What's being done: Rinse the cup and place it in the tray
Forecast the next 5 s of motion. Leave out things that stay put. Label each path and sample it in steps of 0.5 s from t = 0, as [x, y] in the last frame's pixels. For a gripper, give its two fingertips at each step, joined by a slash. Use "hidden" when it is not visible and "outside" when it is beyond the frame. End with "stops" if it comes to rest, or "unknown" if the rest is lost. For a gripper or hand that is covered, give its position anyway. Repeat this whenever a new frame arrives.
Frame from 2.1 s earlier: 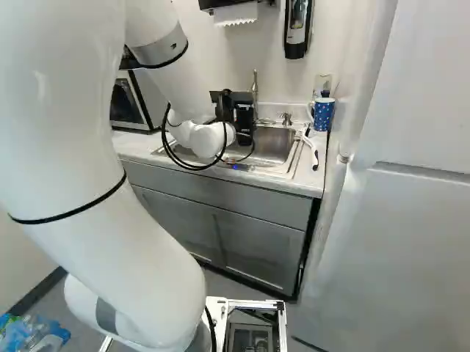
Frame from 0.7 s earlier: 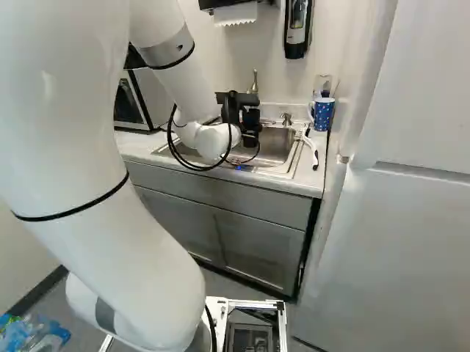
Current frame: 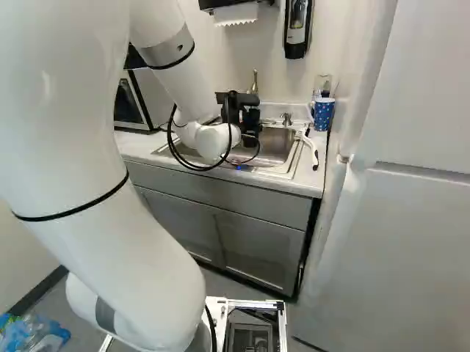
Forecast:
dark blue cup: [250, 128] [250, 128] [250, 128] [250, 128] [250, 128] [250, 128] [248, 128] [246, 128] [235, 125] [223, 122] [212, 119]
black two-finger gripper: [240, 122]/[261, 125] [240, 122]/[261, 125] [240, 122]/[261, 125] [240, 122]/[261, 125] [240, 122]/[261, 125] [240, 122]/[261, 125] [238, 123]/[258, 126] [236, 123]/[256, 126] [225, 120]/[245, 123] [214, 117]/[234, 119] [203, 114]/[222, 116]

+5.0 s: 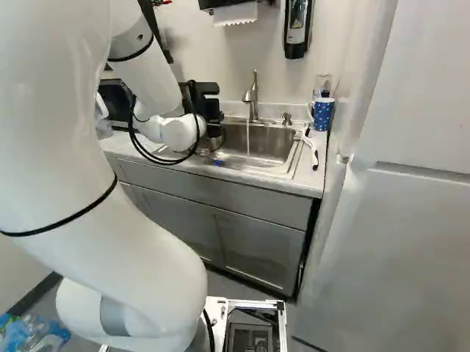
dark blue cup: [212, 119] [201, 111] [192, 104] stops
black two-finger gripper: [203, 114]/[222, 116] [191, 107]/[211, 108] [183, 100]/[203, 101] [183, 98]/[202, 103] [184, 95]/[201, 107] [187, 94]/[200, 109] [189, 92]/[197, 111] [192, 92]/[195, 111] [194, 93]/[193, 112] [195, 94]/[190, 112] [197, 94]/[187, 111]

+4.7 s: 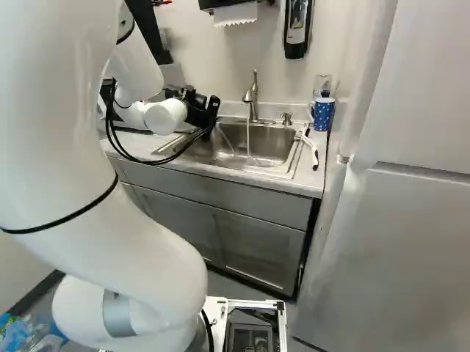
black two-finger gripper: [196, 94]/[189, 111] [197, 95]/[187, 111] [197, 95]/[187, 111] [196, 94]/[188, 111] [195, 93]/[191, 111] [193, 92]/[194, 111] [191, 92]/[196, 111] [188, 93]/[198, 110] [185, 94]/[200, 108] [184, 97]/[201, 106] [183, 99]/[202, 103]

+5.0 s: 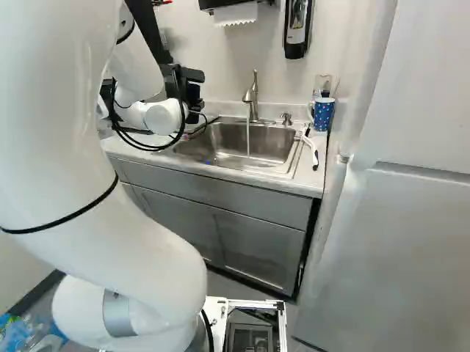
black two-finger gripper: [183, 99]/[202, 103] [181, 98]/[201, 101] [180, 98]/[200, 100] [179, 99]/[199, 100] [179, 103]/[198, 104] [179, 107]/[199, 108] [177, 108]/[200, 109] [173, 107]/[203, 109] [169, 103]/[205, 106] [168, 99]/[204, 101] [169, 94]/[205, 97]

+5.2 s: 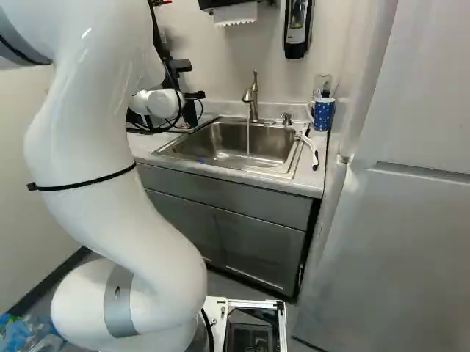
black two-finger gripper: [169, 92]/[205, 95] [176, 87]/[212, 89] [184, 81]/[220, 83] [191, 75]/[227, 78] [202, 68]/[238, 71] [213, 62]/[249, 65] [221, 58]/[257, 61] [224, 57]/[259, 61] [224, 60]/[258, 64] [223, 63]/[257, 67] [221, 68]/[255, 71]

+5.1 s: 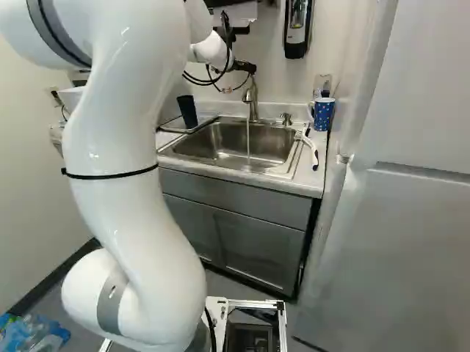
black two-finger gripper: [221, 69]/[254, 73] [219, 73]/[253, 76] [224, 79]/[257, 82] [229, 84]/[263, 87] [231, 92]/[265, 96] [229, 102]/[265, 107] [227, 107]/[265, 112] stops

